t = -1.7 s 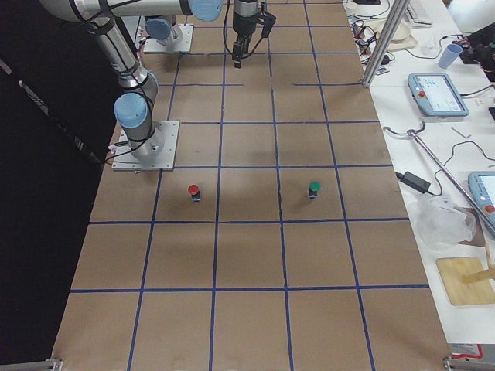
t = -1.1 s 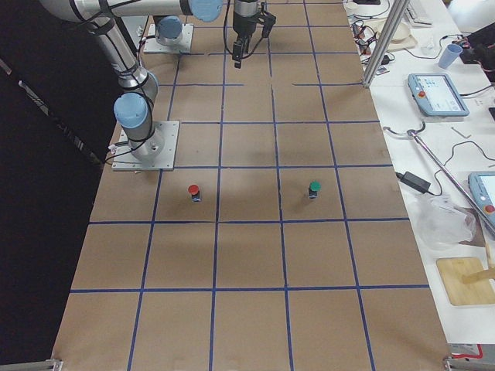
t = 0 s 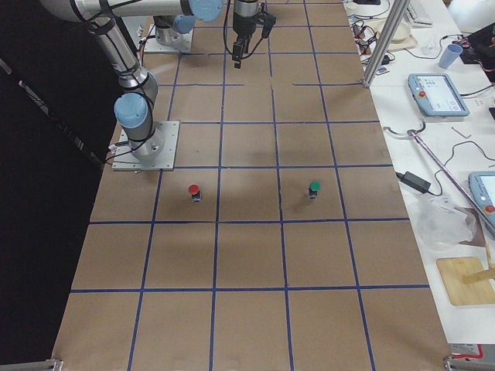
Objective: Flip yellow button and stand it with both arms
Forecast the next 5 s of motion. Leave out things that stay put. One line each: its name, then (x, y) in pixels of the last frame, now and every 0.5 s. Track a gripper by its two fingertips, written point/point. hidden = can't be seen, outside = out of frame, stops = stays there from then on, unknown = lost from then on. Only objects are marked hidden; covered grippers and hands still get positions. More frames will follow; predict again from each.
robot's left gripper: outside outside/(250, 2) outside/(252, 4) (259, 1)/(251, 6) (257, 3)/(252, 6) (258, 1)/(254, 3) outside/(252, 0) outside (268, 4)/(266, 2) outside outside
robot's right gripper: (245, 54)/(237, 68) (245, 54)/(237, 68) (244, 54)/(237, 67) (244, 53)/(236, 67) (244, 53)/(236, 67) (245, 48)/(236, 63) (247, 40)/(235, 56) (244, 30)/(227, 45) (249, 17)/(229, 30) (262, 9)/(240, 18) (270, 8)/(247, 13)

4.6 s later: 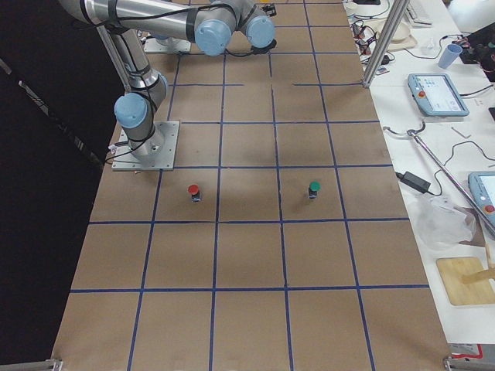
robot's right gripper: (265, 10)/(242, 19) (272, 6)/(248, 11) outside outside outside outside outside outside outside outside outside

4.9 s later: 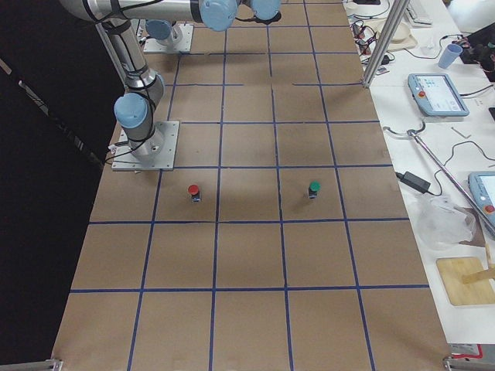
yellow push button: hidden hidden hidden hidden (245, 124) (248, 144) (251, 163) (254, 183) (253, 184) stops
robot's right gripper: outside (264, 6)/(254, 10) (249, 43)/(242, 50) (241, 77)/(240, 87) (245, 117)/(250, 125) (246, 143)/(254, 150) (250, 167)/(260, 170) (250, 178)/(260, 180) (248, 181)/(259, 181) stops

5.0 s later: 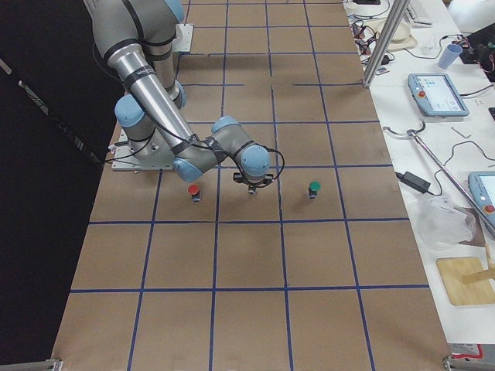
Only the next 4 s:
robot's right gripper: (247, 183)/(258, 184) (244, 182)/(259, 184) (242, 177)/(265, 182) (239, 147)/(258, 160) (236, 109)/(243, 129) (238, 73)/(234, 91) (230, 50)/(224, 65) (229, 47)/(224, 63) (239, 48)/(233, 64)

